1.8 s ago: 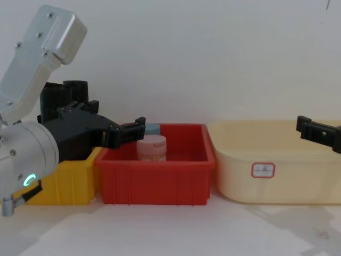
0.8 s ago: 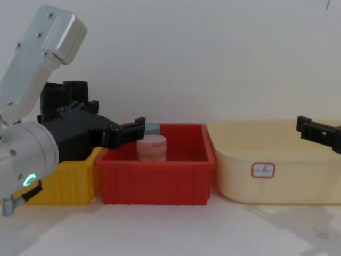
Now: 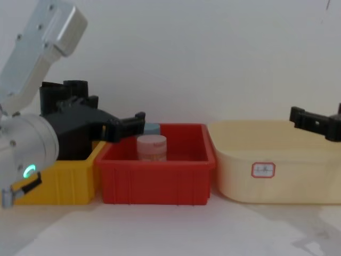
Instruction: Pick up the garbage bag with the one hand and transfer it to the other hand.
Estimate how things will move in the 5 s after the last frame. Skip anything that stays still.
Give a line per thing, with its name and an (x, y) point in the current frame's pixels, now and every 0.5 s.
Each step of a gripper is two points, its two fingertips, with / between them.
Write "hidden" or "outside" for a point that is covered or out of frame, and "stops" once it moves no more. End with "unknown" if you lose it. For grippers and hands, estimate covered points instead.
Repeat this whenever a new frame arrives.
left gripper: (142, 122)/(94, 103) (118, 92)/(67, 76) (64, 95)/(13, 84) (52, 100)/(6, 96) (42, 106)/(1, 106) (45, 117)/(7, 111) (50, 124)/(22, 118) (59, 128)/(31, 123) (69, 129)/(44, 123) (74, 128)/(51, 122) (75, 126)/(56, 122)
right gripper: (294, 114)/(340, 110) (275, 82)/(316, 82) (255, 49)/(292, 55) (242, 31)/(278, 41) (233, 16)/(268, 28) (236, 10)/(270, 22) (237, 7)/(271, 19) (236, 7)/(269, 18) (238, 8)/(272, 20) (248, 9)/(281, 21) (252, 13)/(285, 25)

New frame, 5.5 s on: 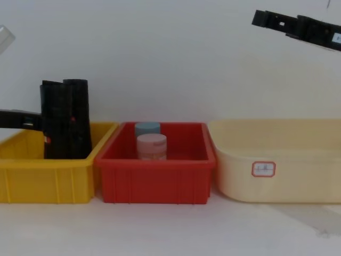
right gripper: (255, 18)/(288, 29) (253, 17)/(286, 29) (217, 39)/(248, 49) (176, 60)/(206, 68) (135, 80)/(167, 84) (130, 106)/(161, 100) (133, 126)/(162, 117) (135, 136)/(162, 126) (136, 144)/(162, 134) (137, 146)/(157, 137) (138, 144)/(149, 138)

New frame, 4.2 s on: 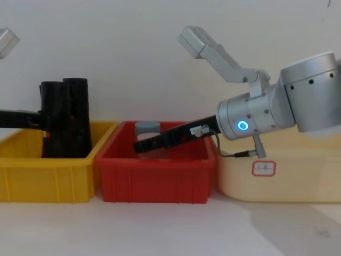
black garbage bag roll: (56, 131) (56, 131) (56, 131) (56, 131) (56, 131) (56, 131) (56, 131) (56, 131) (57, 125) (63, 97) (69, 69)
pink-lidded toothpick jar: (152, 158) (152, 156) (151, 155) (166, 120) (184, 77) (245, 67) (298, 77) (297, 102) (272, 153) (268, 153) (265, 152)
left gripper: (72, 123)/(67, 122) (72, 123)/(67, 122) (72, 123)/(67, 122) (72, 123)/(67, 122) (72, 123)/(67, 122) (72, 123)/(67, 122) (72, 123)/(67, 122) (72, 123)/(67, 122) (74, 118)/(68, 116) (80, 91)/(75, 90) (87, 64)/(81, 64)
right gripper: (136, 147)/(161, 137) (137, 146)/(154, 138) (138, 144)/(146, 138) (154, 109)/(160, 104) (173, 65)/(179, 61) (233, 57)/(239, 52) (286, 66)/(291, 62) (290, 78)/(301, 74) (283, 80)/(314, 75) (279, 77)/(310, 72) (275, 74)/(307, 69)

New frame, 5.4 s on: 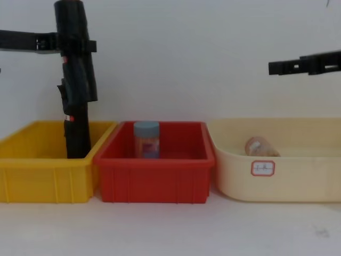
black garbage bag roll: (76, 51) (81, 47) (82, 44) (81, 44) (86, 44) (106, 43) (129, 42) (152, 40) (167, 34) (171, 32) (173, 31)
left gripper: (94, 46)/(88, 47) (99, 42)/(93, 43) (100, 39)/(95, 41) (99, 41)/(94, 42) (104, 41)/(99, 42) (124, 38)/(119, 39) (148, 37)/(143, 37) (173, 33)/(167, 33) (188, 26)/(183, 25) (192, 24)/(187, 23) (194, 23)/(189, 22)
right gripper: (271, 68)/(302, 63) (265, 53)/(291, 49) (267, 55)/(280, 52) (268, 57)/(280, 54) (255, 61)/(267, 58) (242, 67)/(255, 64) (233, 71)/(246, 68) (227, 77)/(240, 74) (220, 83)/(233, 80) (208, 75)/(223, 73) (199, 73)/(214, 71)

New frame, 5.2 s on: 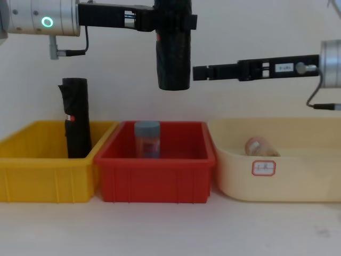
right gripper: (196, 74)/(210, 72) (179, 64)/(194, 62) (169, 55)/(186, 54) (162, 54)/(179, 53) (156, 55)/(171, 54) (150, 54)/(166, 54) (146, 56)/(159, 55) (145, 57)/(155, 56) (146, 58)/(152, 57) stops

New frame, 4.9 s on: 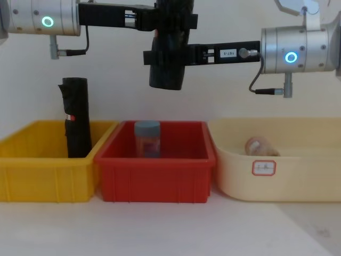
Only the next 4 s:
black garbage bag roll: (172, 31) (177, 31) (190, 30) (224, 27) (267, 25) (280, 29) (270, 133) (248, 143) (249, 143)
right gripper: (146, 58)/(152, 57) (151, 58)/(157, 57) (164, 57)/(170, 57) (199, 55)/(205, 54) (243, 53)/(250, 52) (259, 59)/(266, 58) (260, 63)/(293, 50) (260, 66)/(295, 51) (261, 66)/(296, 52)

